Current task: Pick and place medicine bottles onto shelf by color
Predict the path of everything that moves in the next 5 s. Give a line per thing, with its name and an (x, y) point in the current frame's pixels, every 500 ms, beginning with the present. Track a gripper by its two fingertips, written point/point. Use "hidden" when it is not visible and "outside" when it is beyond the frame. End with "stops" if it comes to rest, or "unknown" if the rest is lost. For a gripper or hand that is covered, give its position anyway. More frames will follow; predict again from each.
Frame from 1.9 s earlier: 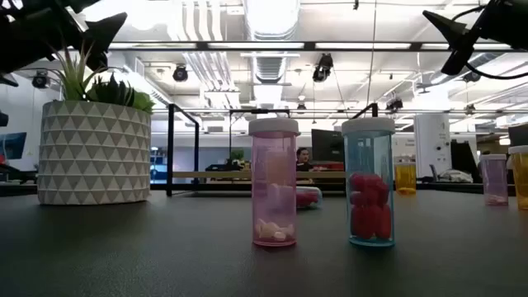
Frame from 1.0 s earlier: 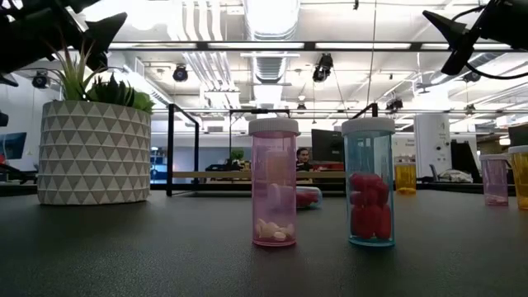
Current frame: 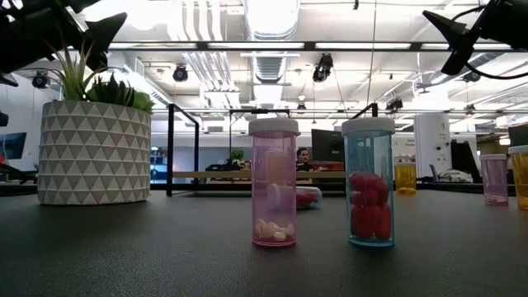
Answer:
right gripper: (424, 11)/(423, 13) (424, 11)/(423, 13) (424, 10)/(422, 15) (426, 5)/(416, 26) (422, 9)/(412, 39) (412, 22)/(409, 49) (401, 33)/(408, 52) (400, 34)/(413, 50) (393, 64)/(410, 69) (399, 110)/(417, 110) (405, 133)/(421, 132)

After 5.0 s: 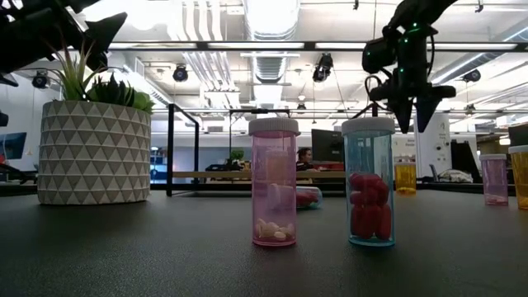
amber pill bottle: (405, 176) (405, 176) (405, 176) (405, 176) (405, 176) (405, 176) (405, 175) (404, 173) (401, 164) (385, 124) (370, 84)
right gripper: (405, 133)/(421, 132) (406, 130)/(423, 129) (404, 129)/(425, 129) (397, 132)/(428, 133) (391, 141)/(431, 142) (393, 160)/(430, 160) (393, 165)/(425, 166) (394, 167)/(419, 168) (392, 161)/(411, 162) (376, 122)/(394, 124) (360, 83)/(378, 86)

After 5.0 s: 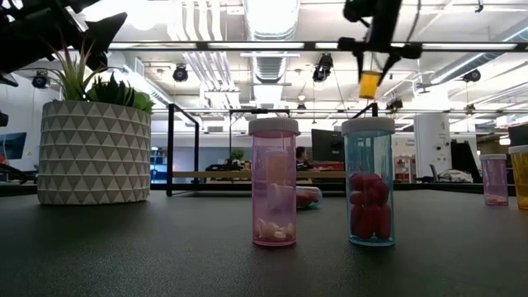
amber pill bottle: (370, 84) (348, 93) (330, 104) (328, 126) (324, 144) (320, 154) (320, 156) stops
right gripper: (360, 83)/(378, 86) (340, 92)/(354, 94) (324, 103)/(334, 104) (325, 126)/(331, 124) (322, 144)/(327, 141) (319, 154)/(323, 151) (318, 156)/(322, 153) (319, 159)/(323, 155) (318, 159)/(323, 155) (313, 148)/(323, 147) (316, 102)/(331, 105)

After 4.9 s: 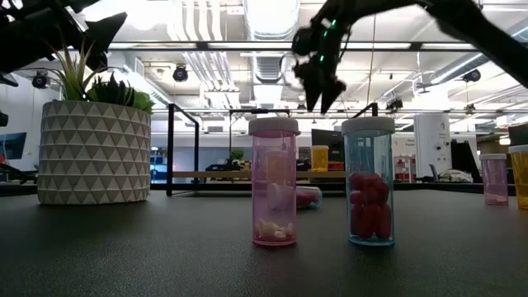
pink pill bottle: (494, 180) (494, 180) (494, 180) (494, 180) (494, 180) (494, 180) (494, 180) (492, 179) (485, 178) (437, 160) (379, 137)
right gripper: (309, 111)/(323, 114) (344, 66)/(365, 69) (379, 84)/(412, 86) (413, 102)/(459, 102) (442, 128)/(499, 130) (453, 154)/(519, 159) (453, 166)/(521, 170) (457, 169)/(506, 169) (462, 171)/(495, 168) (420, 152)/(446, 151) (366, 129)/(388, 129)

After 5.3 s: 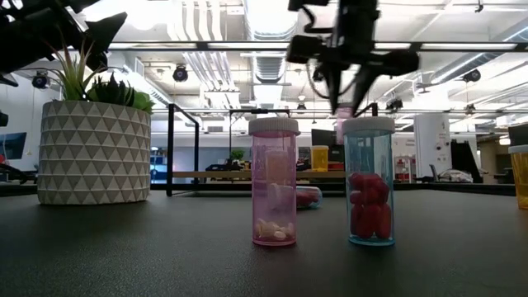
pink pill bottle: (344, 124) (328, 133) (312, 142) (296, 151) (293, 151) (289, 150) (290, 154) stops
right gripper: (333, 115)/(352, 116) (319, 125)/(336, 126) (305, 136)/(319, 135) (291, 146)/(303, 144) (288, 145)/(299, 145) (285, 145)/(296, 145) (286, 148)/(297, 149) (287, 151)/(298, 151) (287, 151)/(299, 152) (286, 151)/(300, 151) (289, 140)/(305, 140)

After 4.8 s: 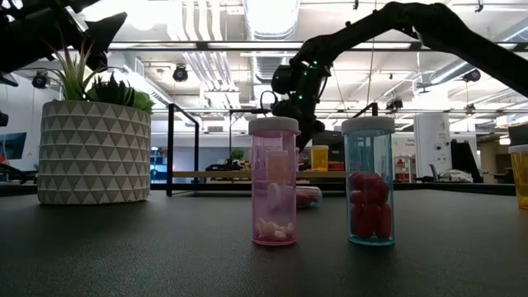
right gripper: (285, 151)/(301, 151) (297, 124)/(311, 124) (309, 97)/(321, 98) (336, 78)/(351, 79) (387, 70)/(411, 71) (428, 64)/(459, 64) outside outside outside outside outside

